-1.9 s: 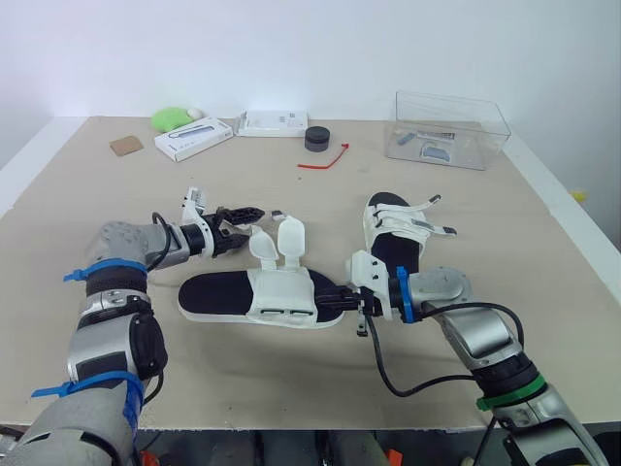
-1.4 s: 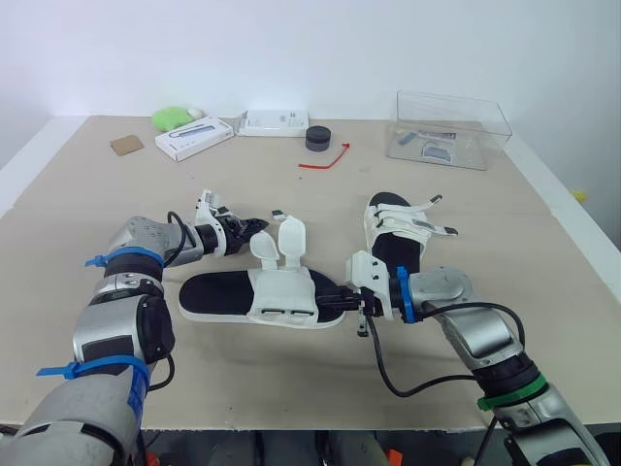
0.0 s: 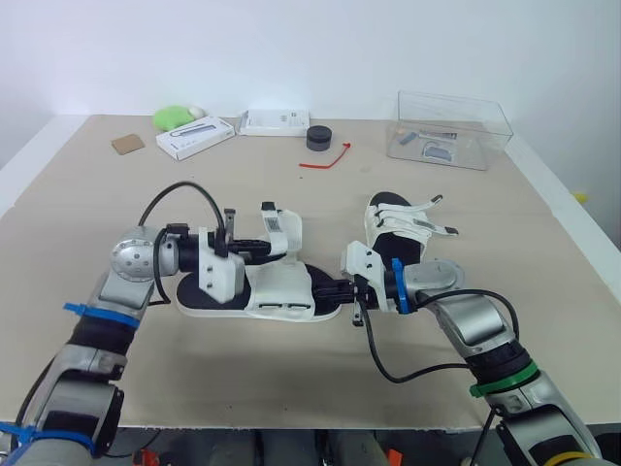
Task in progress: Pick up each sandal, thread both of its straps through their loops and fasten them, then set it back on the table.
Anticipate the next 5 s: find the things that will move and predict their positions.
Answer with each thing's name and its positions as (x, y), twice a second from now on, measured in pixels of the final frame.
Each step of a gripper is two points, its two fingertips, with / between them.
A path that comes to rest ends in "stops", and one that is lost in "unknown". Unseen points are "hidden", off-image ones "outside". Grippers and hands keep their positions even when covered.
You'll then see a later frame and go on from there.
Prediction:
left gripper: (285, 254)/(278, 248) (283, 265)/(277, 266) (284, 260)/(278, 265) (276, 256)/(267, 280) (245, 288)/(238, 277) (238, 345)/(230, 309) (273, 352)/(261, 326) (277, 323)/(269, 321) (263, 278)/(259, 282) (269, 277)/(264, 279) (274, 286)/(268, 288)

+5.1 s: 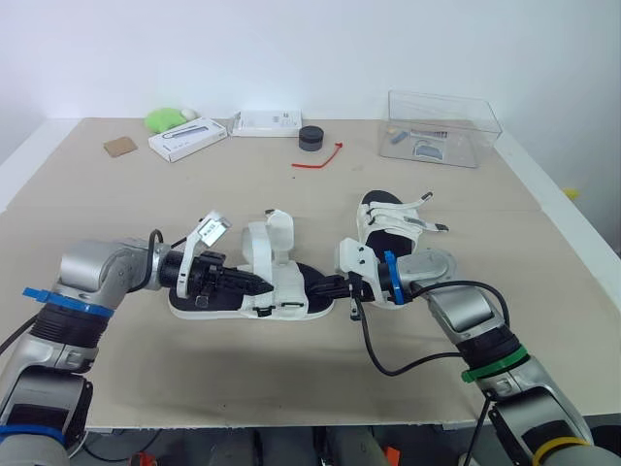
left gripper: (275, 287)/(269, 289) (274, 294)/(268, 295) (277, 261)/(272, 264) (274, 302)/(269, 300) (253, 323)/(251, 303) (239, 373)/(241, 352) (249, 359)/(248, 346) (260, 345)/(255, 339) (279, 349)/(265, 326) (280, 362)/(266, 338) (268, 379)/(261, 368)

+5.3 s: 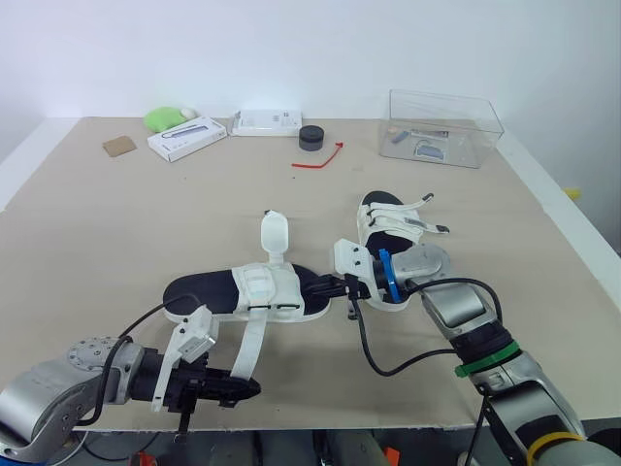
white and black sandal: (250, 293) (250, 293) (250, 293) (249, 293) (249, 293) (249, 293) (250, 292) (250, 291) (251, 289) (253, 281) (253, 280)
left gripper: (261, 389)/(257, 385) (255, 351)/(244, 360) (247, 302)/(234, 344) (250, 301)/(236, 337) (270, 336)/(249, 365) (276, 351)/(263, 361) (280, 328)/(277, 334) (281, 304)/(279, 304) (279, 281)/(276, 277) (270, 252)/(266, 255) (264, 250)/(260, 254)

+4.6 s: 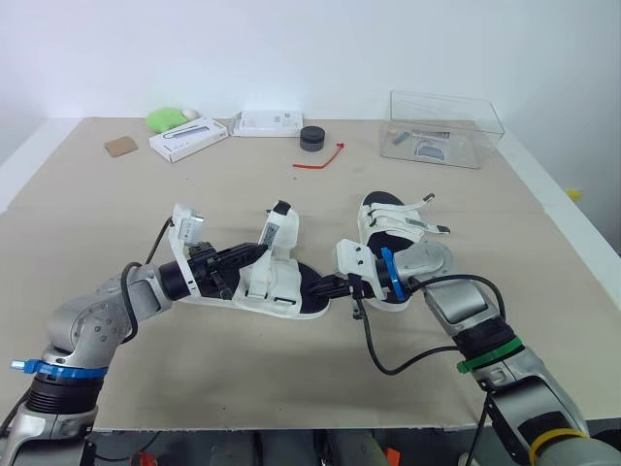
white and black sandal: (253, 280) (253, 280) (253, 280) (251, 280) (251, 284) (254, 290) stops
left gripper: (268, 247)/(264, 250) (263, 251)/(259, 255) (256, 252)/(248, 249) (264, 251)/(254, 240) (271, 253)/(261, 241) (270, 256)/(259, 246) (269, 245)/(260, 238) (282, 224)/(275, 227) (289, 212)/(282, 223) (280, 207)/(275, 220) (288, 208)/(283, 223)

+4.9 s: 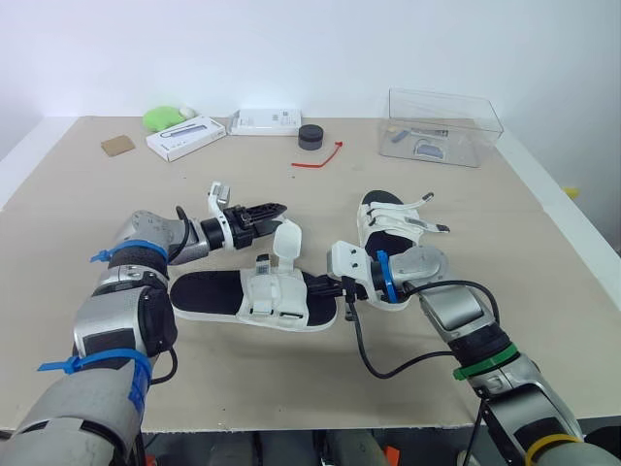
left gripper: (287, 208)/(282, 223) (289, 212)/(283, 224) (292, 214)/(285, 223) (294, 211)/(288, 218) (297, 209)/(291, 214) (300, 214)/(296, 218) (302, 252)/(297, 259) (294, 260)/(288, 283) (263, 283)/(260, 268) (266, 372)/(260, 327) (312, 367)/(299, 337)

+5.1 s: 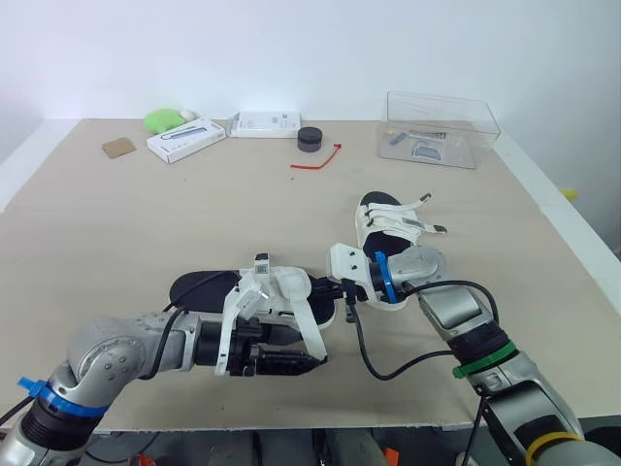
left gripper: (323, 362)/(308, 336) (309, 349)/(300, 338) (291, 333)/(287, 334) (285, 299)/(280, 301) (283, 277)/(278, 279) (281, 280)/(276, 281) (283, 283)/(278, 283) (286, 282)/(281, 283) (285, 279)/(280, 280) (289, 281)/(284, 282) (287, 290)/(282, 291)

